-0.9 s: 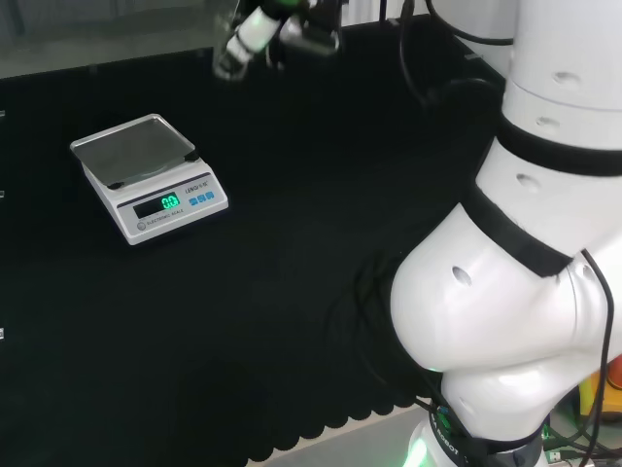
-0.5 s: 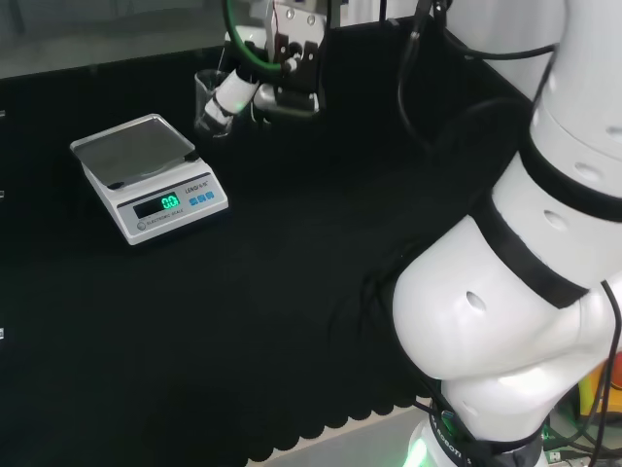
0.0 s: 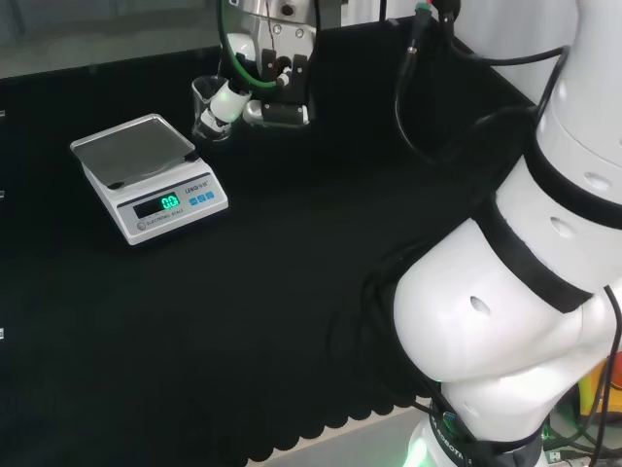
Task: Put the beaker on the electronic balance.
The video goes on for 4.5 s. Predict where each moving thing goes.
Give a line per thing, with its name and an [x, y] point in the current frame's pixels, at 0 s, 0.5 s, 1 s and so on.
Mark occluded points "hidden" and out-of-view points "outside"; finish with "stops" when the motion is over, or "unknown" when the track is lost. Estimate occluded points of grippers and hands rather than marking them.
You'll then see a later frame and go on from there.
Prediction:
clear glass beaker: [211, 108] [179, 107] [143, 105] [116, 108] [112, 118] [128, 125] [134, 132] [135, 133] [133, 134] [129, 134]
robot's hand: [221, 129] [202, 119] [157, 122] [121, 115] [122, 133] [138, 141] [142, 146] [149, 153] [131, 115] [132, 102]

